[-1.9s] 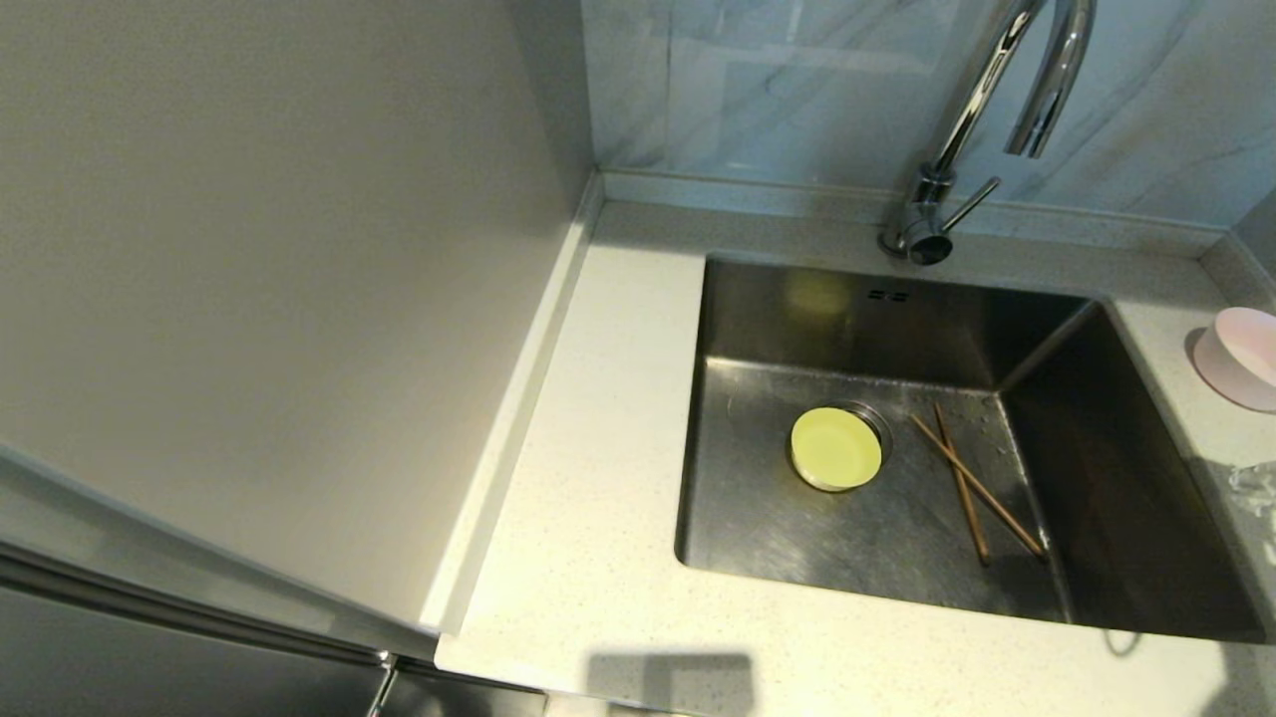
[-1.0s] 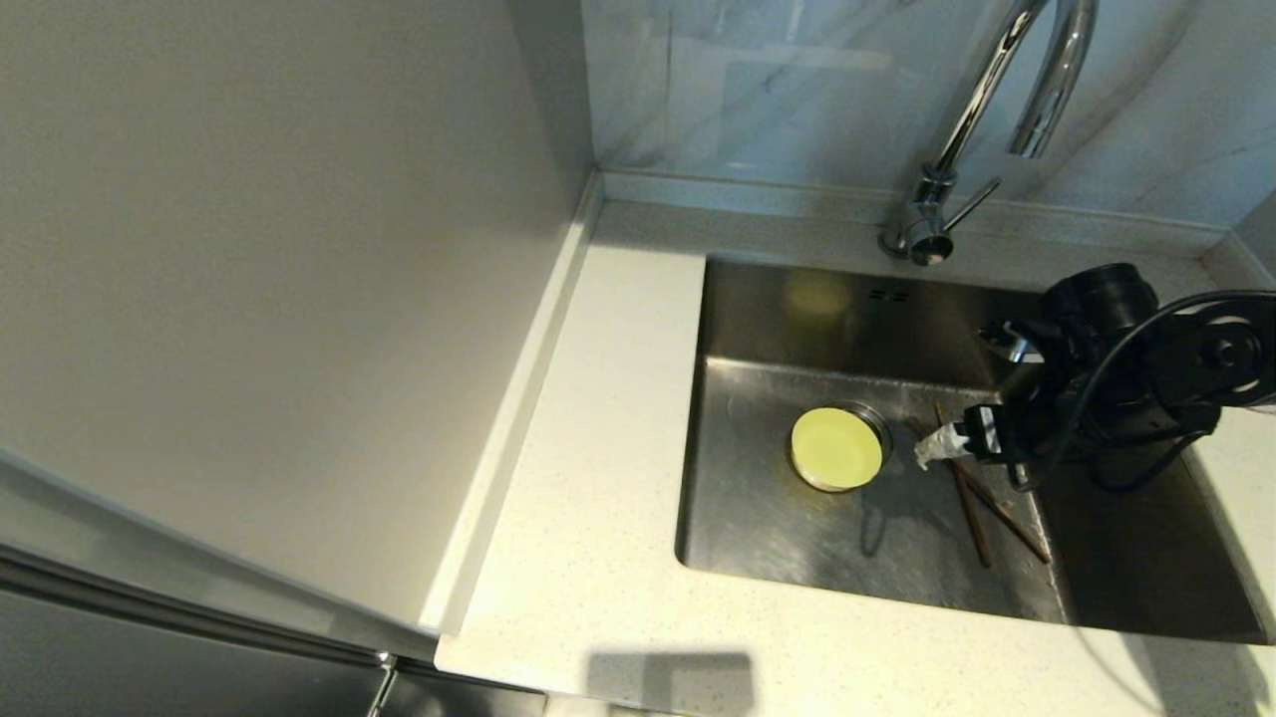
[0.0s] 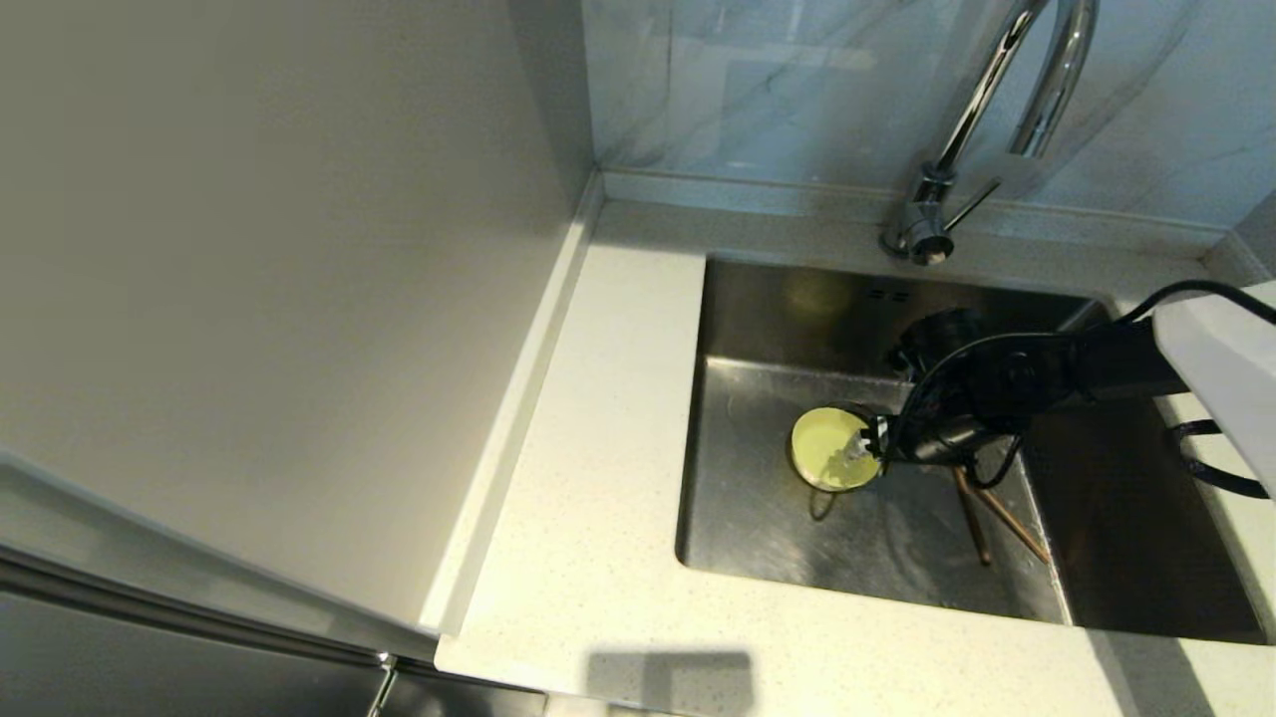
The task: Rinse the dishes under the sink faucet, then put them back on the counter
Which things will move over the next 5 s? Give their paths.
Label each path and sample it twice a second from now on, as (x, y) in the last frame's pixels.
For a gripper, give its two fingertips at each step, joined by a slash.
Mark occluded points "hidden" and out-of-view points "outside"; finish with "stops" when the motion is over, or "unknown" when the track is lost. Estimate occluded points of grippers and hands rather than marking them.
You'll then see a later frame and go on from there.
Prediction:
yellow bowl: (835, 450) (835, 450) (835, 450) (835, 450) (825, 449) (832, 443) (846, 437) (855, 432) stops
robot's right gripper: (848, 454)/(922, 458) (825, 460)/(895, 463) (825, 465)/(895, 467) (835, 451)/(882, 452) (857, 454)/(858, 454) (867, 445)/(868, 445) (900, 421)/(901, 421) (928, 415)/(929, 415) (921, 415)/(939, 416) (896, 426)/(949, 428) (871, 430)/(932, 433)

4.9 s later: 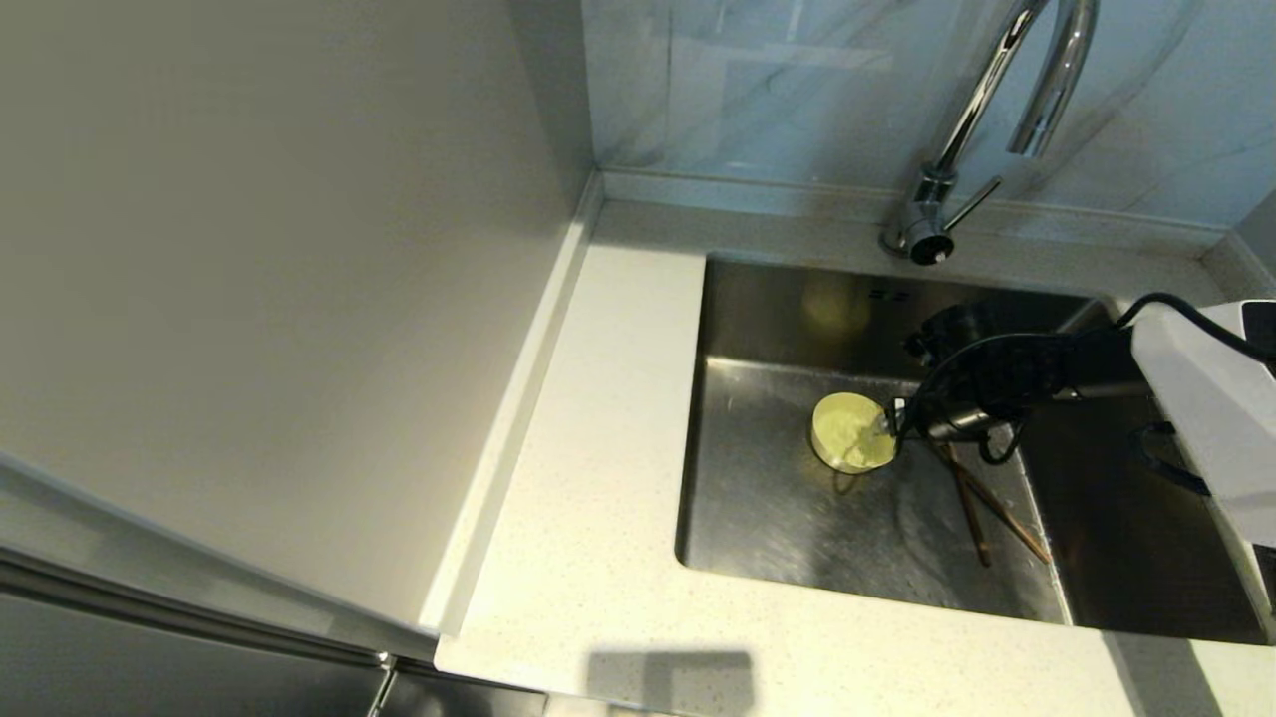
yellow bowl: (855, 432) (855, 432) (855, 432) (855, 432) (864, 426) (884, 427) (900, 422) (939, 406) (973, 396) (1008, 370) (1059, 339)
robot's right gripper: (875, 429)/(936, 432) (856, 436)/(918, 437) (875, 442)/(891, 442) (883, 441)/(885, 441) (903, 429)/(904, 429) (925, 421)/(927, 421) (938, 418)/(940, 418) (981, 401)/(983, 401) (1020, 388)/(1022, 388) (1055, 354)/(1057, 353) (1105, 321)/(1108, 320)

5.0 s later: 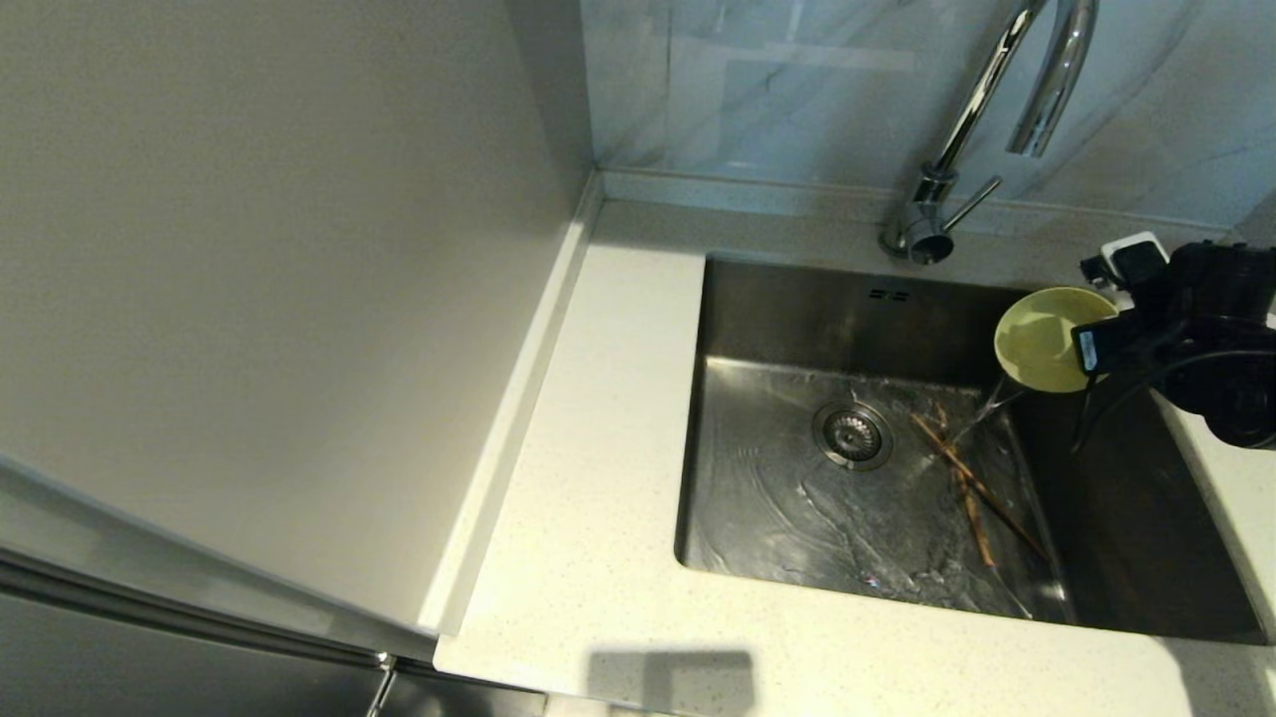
yellow bowl: (1059, 339) (1109, 284) (1136, 247) (1157, 215) (1156, 230) (1145, 259) (1155, 279) (1176, 294) (1207, 341) (1239, 397) (1272, 452)
robot's right gripper: (1105, 321)/(1108, 320) (1164, 271)/(1167, 270) (1224, 212)/(1228, 211) (1221, 203)/(1224, 203) (1214, 204)/(1218, 203) (1195, 222)/(1198, 220) (1197, 245)/(1200, 243) (1232, 259)/(1236, 258) outside outside outside

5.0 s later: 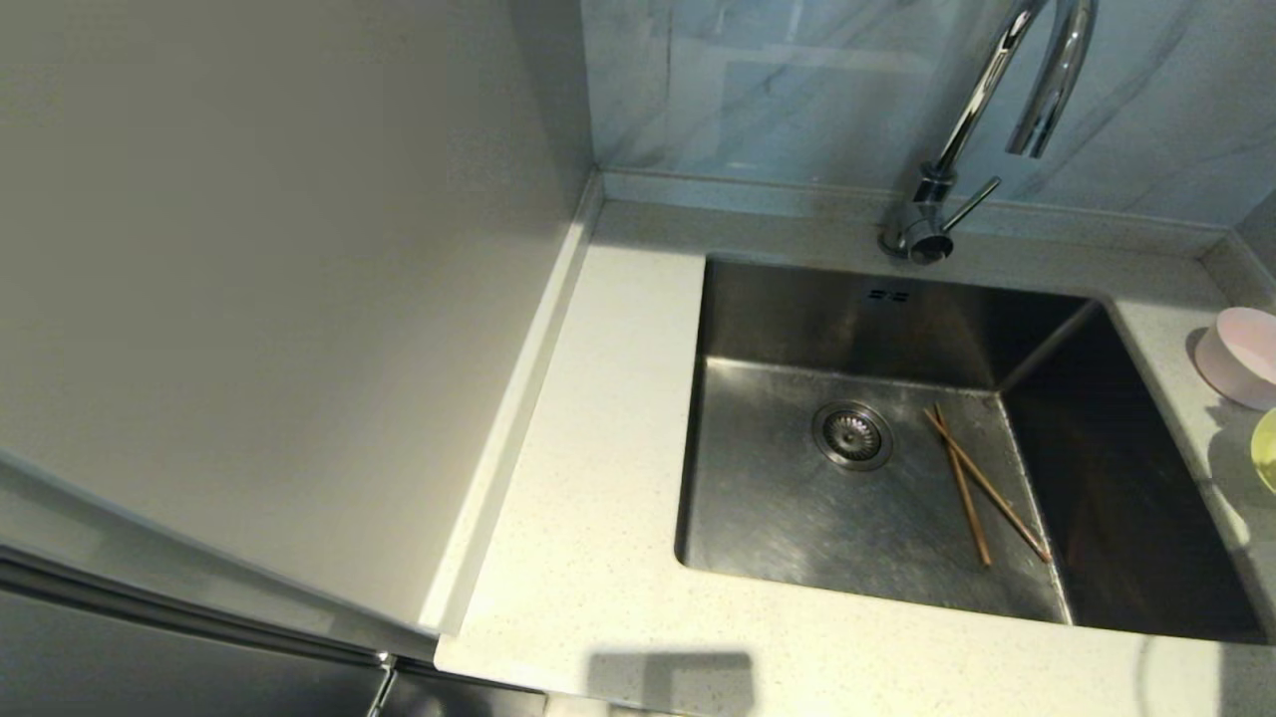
yellow bowl: (1272, 452) (1271, 462) (1270, 472) (1274, 490) stops
robot's right gripper: outside outside outside outside outside (1181, 363)/(1272, 307) (1076, 418)/(1145, 363) (1033, 427)/(1082, 393) (1025, 412)/(1026, 411) (1005, 432)/(1006, 431) (989, 445)/(1010, 437)

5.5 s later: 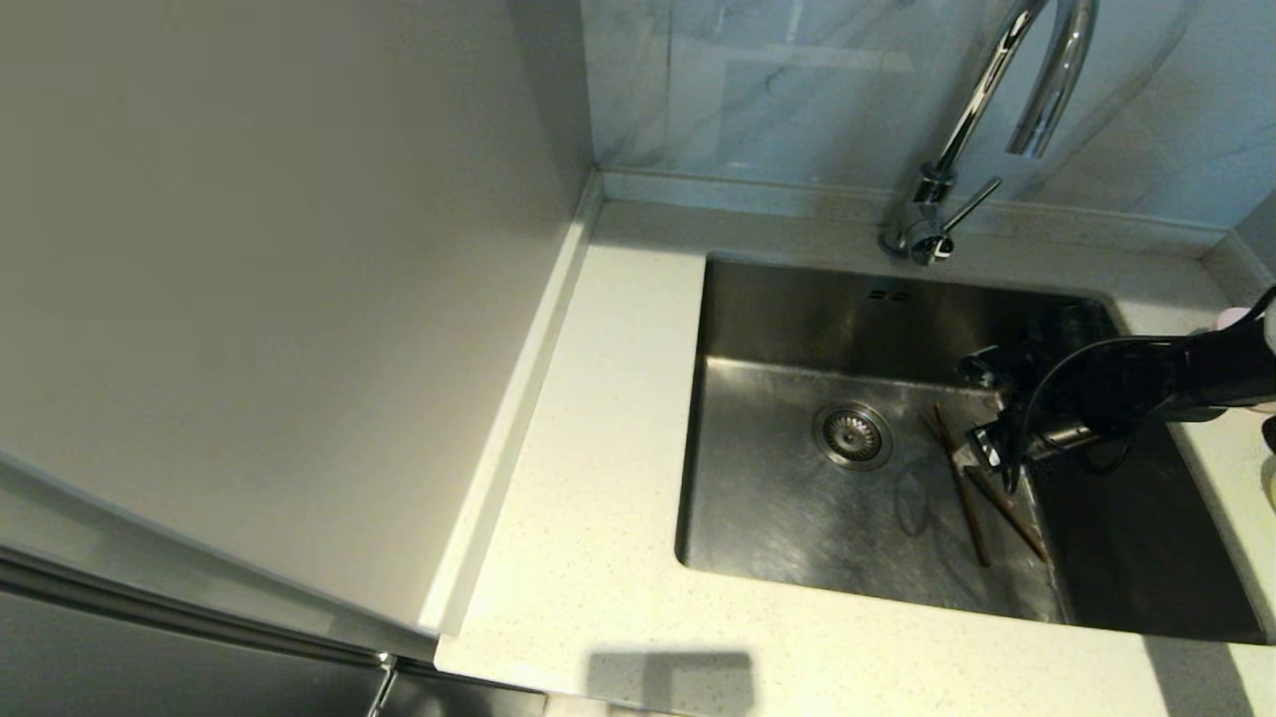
wooden chopstick: (961, 484) (961, 484) (964, 484) (968, 483) (972, 482) (995, 465) (1025, 441) (1063, 418) (1121, 351) (1180, 252) (1176, 287)
wooden chopstick: (985, 484) (985, 484) (984, 484) (983, 484) (981, 484) (1004, 467) (1035, 443) (1071, 418) (1127, 352) (1187, 257) (1186, 291)
robot's right gripper: (961, 458)/(1011, 442) (938, 464)/(995, 445) (933, 476)/(993, 458) (946, 474)/(987, 463) (966, 471)/(969, 470) (983, 447)/(986, 446) (1016, 426)/(1019, 425) (1054, 411)/(1058, 410) (1102, 340)/(1107, 340) (1176, 261)/(1181, 262) (1206, 207)/(1211, 208)

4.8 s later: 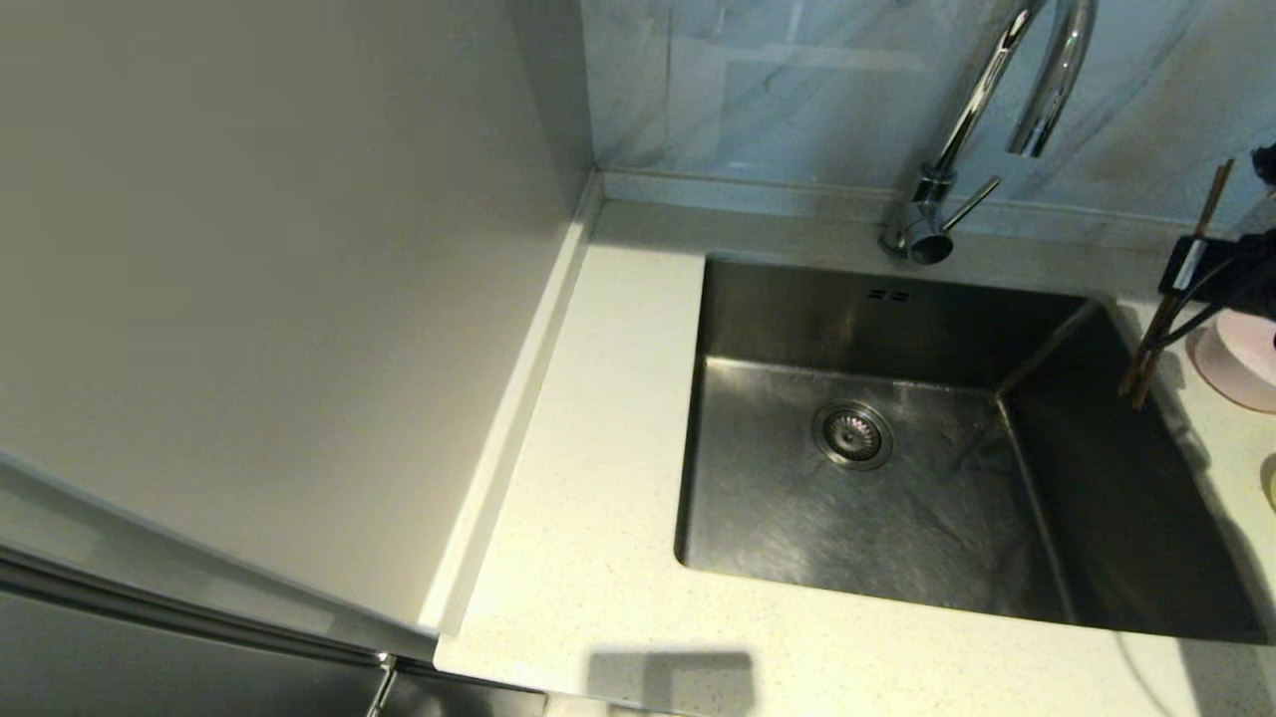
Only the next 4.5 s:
robot's right gripper: (1175, 271)/(1180, 272) (1179, 284)/(1184, 284) outside outside outside outside outside outside outside (1267, 409)/outside

